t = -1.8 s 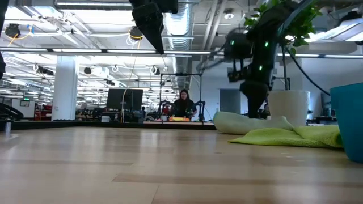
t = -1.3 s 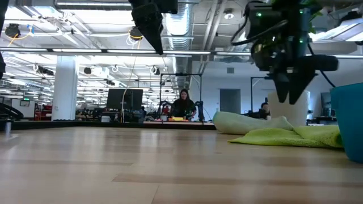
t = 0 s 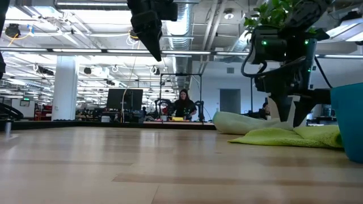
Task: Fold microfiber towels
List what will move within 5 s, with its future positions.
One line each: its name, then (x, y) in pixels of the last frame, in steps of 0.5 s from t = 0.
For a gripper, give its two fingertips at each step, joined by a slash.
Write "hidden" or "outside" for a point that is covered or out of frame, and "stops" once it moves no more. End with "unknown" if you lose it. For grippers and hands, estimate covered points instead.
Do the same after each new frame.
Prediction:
pale mint towel: (256, 124) (256, 124) (256, 124) (254, 123) (278, 112) (310, 94) (333, 77) (346, 65) hidden hidden hidden
robot's left gripper: (160, 61)/(159, 61) (161, 61)/(160, 61) (160, 61)/(160, 61) (160, 61)/(160, 61) (160, 61)/(160, 61) (161, 61)/(159, 61) (164, 58)/(162, 56) (167, 53)/(165, 51) (174, 39)/(168, 32) stops
robot's right gripper: (296, 128)/(283, 124) (295, 136)/(283, 131) (289, 137)/(281, 133) (279, 125)/(279, 124) (288, 91)/(288, 91) (335, 47)/(335, 47) outside outside outside outside outside

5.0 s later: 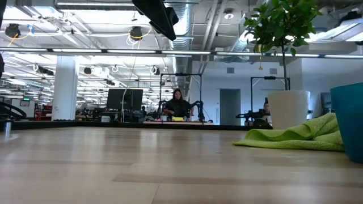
lime green towel: (304, 136) (304, 136) (304, 136) (304, 136) (304, 136) (304, 136) (304, 136) (304, 136) (303, 134) (288, 125) (234, 112)
robot's left gripper: (174, 39)/(169, 32) (184, 33)/(180, 25) (226, 75)/(222, 73) (272, 104)/(274, 109) (278, 110)/(281, 116) (283, 119)/(287, 127) (282, 125)/(288, 132) (280, 125)/(284, 130) (283, 129)/(283, 129) (260, 98)/(260, 98) (215, 65)/(215, 65)
robot's right gripper: outside outside outside outside outside outside outside outside outside outside outside/(333, 14)

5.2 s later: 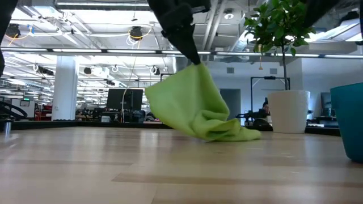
lime green towel: (197, 108) (197, 100) (196, 103) (196, 103) (196, 104) (196, 104) (195, 103) (195, 101) (194, 100) (192, 99) (191, 97)
teal plastic bin: (350, 120) (350, 120) (347, 120) (345, 117) (344, 114) (342, 111) stops
robot's left gripper: (199, 63)/(199, 63) (194, 51)/(194, 51) (193, 49)/(193, 49) (193, 49)/(193, 49) (193, 50)/(193, 50) (190, 52)/(190, 52) (186, 48)/(186, 48) (188, 46)/(188, 46) (194, 40)/(194, 40) (190, 43)/(190, 43) (189, 40)/(189, 40)
robot's right gripper: (322, 13)/(305, 29) (267, 90)/(248, 83) (251, 136)/(232, 121) (255, 137)/(237, 121) (262, 116)/(243, 103) (245, 49)/(229, 51) (237, 106)/(222, 95) (213, 108)/(200, 100) (214, 114)/(203, 105) (224, 84)/(222, 77) (214, 74)/(215, 72)

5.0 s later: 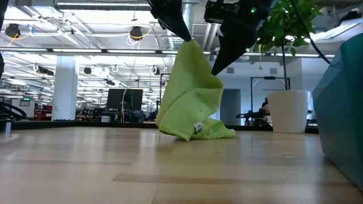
lime green towel: (191, 97) (187, 80) (179, 80) (180, 63) (176, 52) (171, 45) (172, 39) (171, 32) (168, 30) (164, 28) (162, 27)
robot's left gripper: (189, 40)/(189, 40) (188, 15)/(188, 15) (184, 4)/(184, 4) outside outside outside outside outside outside outside outside
robot's right gripper: (214, 74)/(215, 72) (213, 78)/(215, 76) (213, 89)/(213, 86) (210, 99)/(210, 95) (199, 92)/(196, 93) (198, 86)/(192, 89) (196, 85)/(193, 89) (185, 82)/(185, 84) (171, 67)/(172, 72) (168, 58)/(167, 63) (167, 58)/(167, 62)

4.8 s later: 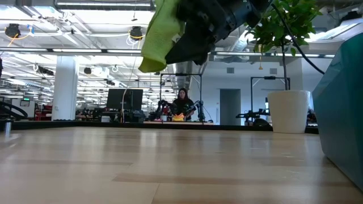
lime green towel: (162, 27) (161, 28) (164, 32) (174, 47) (185, 62) (186, 70) (181, 96) (184, 108) (186, 115) (184, 126) (184, 126)
robot's left gripper: outside outside outside outside (148, 9)/(148, 9) (139, 12)/(139, 12) (138, 61)/(138, 61) (145, 75)/(145, 75) (137, 78)/(137, 78) (134, 81)/(134, 82) (132, 77)/(132, 79)
robot's right gripper: (167, 58)/(167, 62) (161, 49)/(161, 55) (162, 53)/(162, 54) (196, 78)/(196, 78) (236, 65)/(236, 65) (258, 59)/(258, 59) (249, 73)/(249, 73) (245, 94)/(245, 94) (256, 90)/(255, 90) (260, 94)/(258, 92) (268, 99)/(256, 96)

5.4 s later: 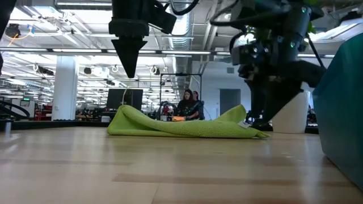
lime green towel: (184, 126) (184, 126) (185, 125) (195, 124) (212, 122) (219, 121) stops
robot's left gripper: (130, 76)/(130, 78) (131, 75)/(131, 78) (131, 75)/(131, 78) (148, 82)/(148, 83) (175, 82)/(171, 79) (154, 116)/(154, 114) (153, 119)/(155, 118) (154, 119)/(155, 115) (156, 115)/(158, 111) (160, 119)/(162, 116) (159, 121)/(160, 119)
robot's right gripper: (264, 120)/(253, 116) (260, 135)/(252, 129) (257, 133)/(255, 131) (260, 112)/(260, 112) (276, 90)/(276, 90) stops

